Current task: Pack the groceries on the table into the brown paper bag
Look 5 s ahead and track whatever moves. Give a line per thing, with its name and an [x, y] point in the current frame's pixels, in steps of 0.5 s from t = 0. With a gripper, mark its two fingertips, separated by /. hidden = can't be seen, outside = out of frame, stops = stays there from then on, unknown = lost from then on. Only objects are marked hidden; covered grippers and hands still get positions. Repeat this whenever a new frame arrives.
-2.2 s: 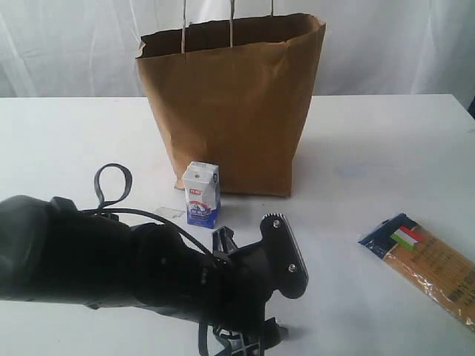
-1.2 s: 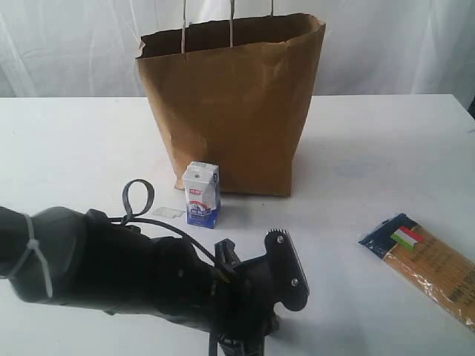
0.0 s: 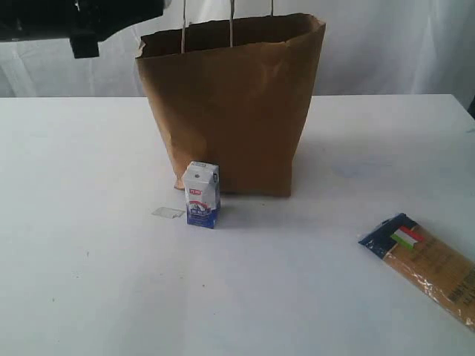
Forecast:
small white item: [165, 2] [157, 13] [159, 26] [165, 33] [157, 30] hidden hidden hidden hidden hidden hidden
robot's left gripper: [161, 1]/[164, 4] [156, 17]/[160, 19] [157, 29]/[173, 39] [164, 35]/[167, 37] [154, 31]/[173, 44] [175, 30]/[187, 46] [179, 45]/[199, 75] [137, 1]/[161, 38] outside outside outside

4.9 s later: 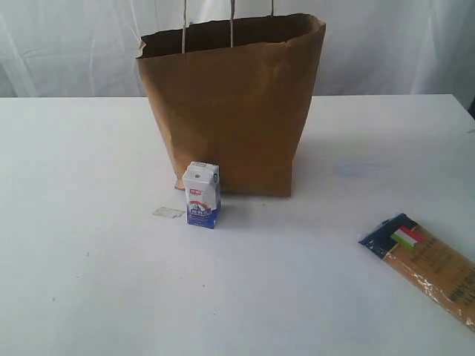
robot's right gripper: outside outside outside outside outside outside [417, 162]/[417, 162] [261, 213]/[261, 213] [264, 220]/[264, 220] [143, 163]/[197, 143] [153, 174]/[209, 175]

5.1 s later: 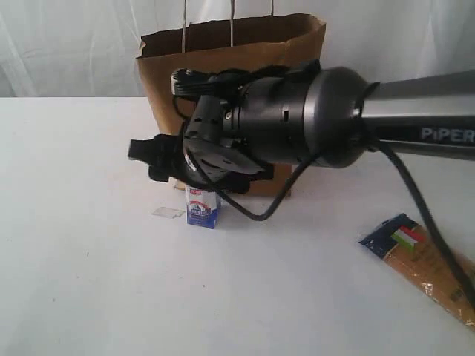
blue and white milk carton: [202, 195] [202, 195] [207, 196] [212, 197] [221, 200] [293, 69] hidden hidden [280, 24] [290, 39] [286, 41]
robot's right gripper: [160, 170]/[212, 178] [175, 166]/[222, 174] [180, 184]/[221, 191] [193, 194]/[230, 194] [188, 196]/[228, 179] [263, 72]/[317, 52] outside outside [263, 5]/[303, 7] [275, 16]/[318, 17] [270, 12]/[321, 13]

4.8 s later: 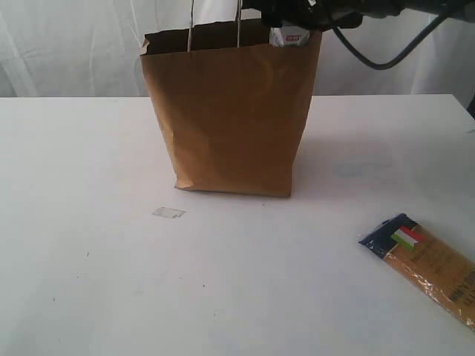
blue and white milk carton: [289, 41] [280, 42] [246, 41] hidden hidden hidden hidden hidden hidden hidden hidden
spaghetti packet: [435, 270] [435, 270] [435, 270] [435, 270] [435, 270] [435, 270] [435, 270] [435, 270] [435, 270] [431, 267] [422, 259]
robot's right gripper: [271, 13]/[322, 14] outside outside [261, 5]/[312, 7] [327, 24]/[386, 7] [403, 149]/[454, 112] [430, 240]/outside [402, 221]/[449, 206] [392, 226]/[456, 213] [385, 272]/[443, 257] [387, 279]/[421, 275]

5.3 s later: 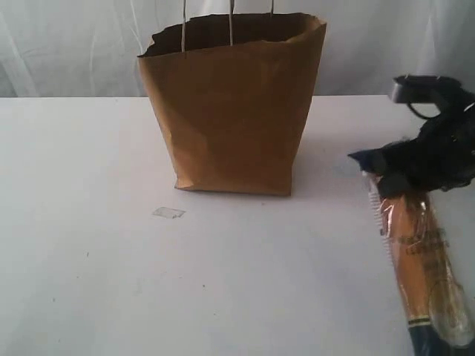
spaghetti packet: [417, 254] [413, 178] [409, 103] [405, 28] [363, 20] [321, 11] [283, 6] [259, 5] [276, 9] [273, 10] [279, 14]
robot's right gripper: [377, 194]/[403, 193] [447, 76]/outside [437, 54]/[470, 56] outside outside outside outside outside outside outside outside

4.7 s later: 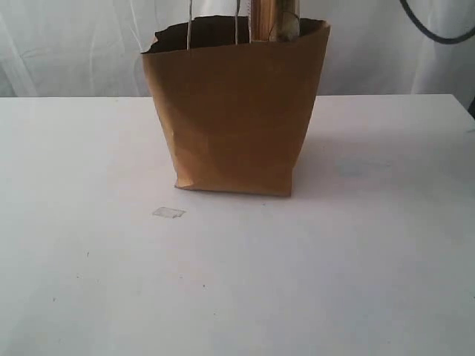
spaghetti packet: [275, 11] [281, 16] [267, 24] [250, 32] [244, 39] [244, 42] [237, 41] [208, 39] [193, 40] stops

